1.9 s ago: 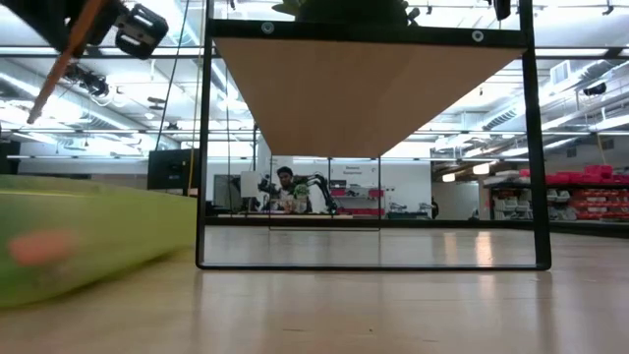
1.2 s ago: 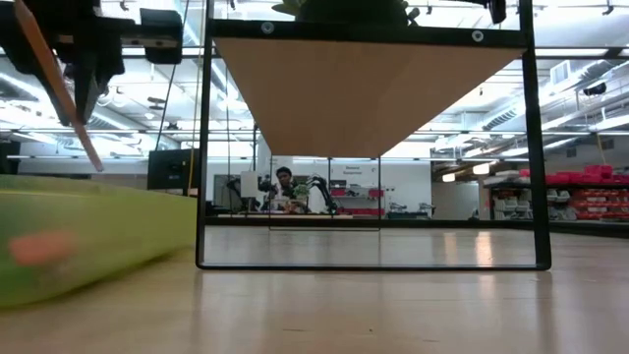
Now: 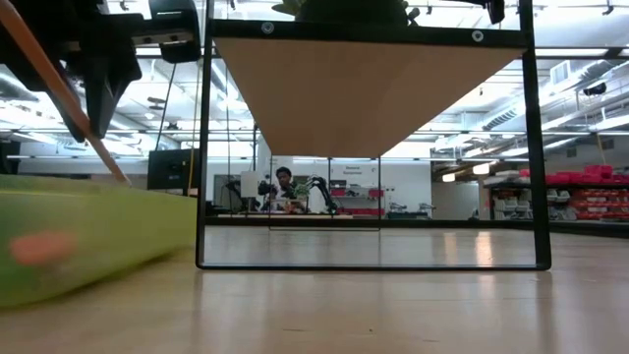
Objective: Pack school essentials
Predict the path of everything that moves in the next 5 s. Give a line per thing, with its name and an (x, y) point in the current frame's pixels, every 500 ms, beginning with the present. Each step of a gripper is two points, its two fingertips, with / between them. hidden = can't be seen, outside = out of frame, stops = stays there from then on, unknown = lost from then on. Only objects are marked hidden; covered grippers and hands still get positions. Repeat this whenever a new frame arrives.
orange pencil: (58, 89) (63, 108) (90, 138) hidden hidden hidden hidden hidden hidden hidden hidden
robot's left gripper: (99, 134)/(84, 137) (108, 152)/(94, 155) (145, 178)/(132, 183) (144, 216)/(126, 222) (170, 171)/(124, 187) (186, 89)/(159, 90) (221, 58)/(217, 56) (203, 30)/(203, 28) (192, 44)/(192, 44) (175, 40)/(175, 40) (173, 47)/(172, 46)
robot's right gripper: outside outside outside outside outside outside (466, 8)/(465, 22) (494, 7)/(493, 11) (490, 36)/(490, 36) (500, 38)/(500, 38) (488, 50)/(488, 50)

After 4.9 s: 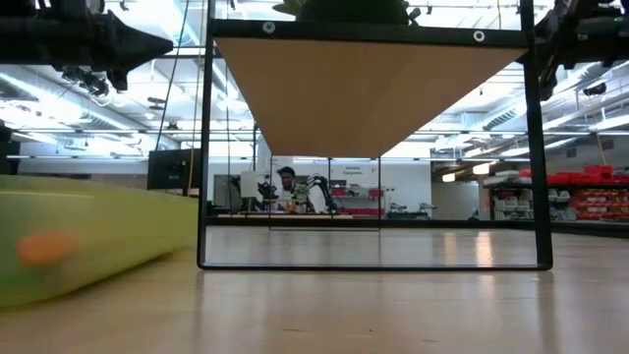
robot's left gripper: (173, 48)/(173, 47) (170, 49)/(170, 48) (170, 56)/(170, 56) (172, 95)/(172, 95) (173, 100)/(173, 99) stops
robot's right gripper: (490, 49)/(490, 49) (482, 56)/(482, 56) (485, 56)/(485, 56) (481, 76)/(481, 76) (478, 105)/(478, 105) stops

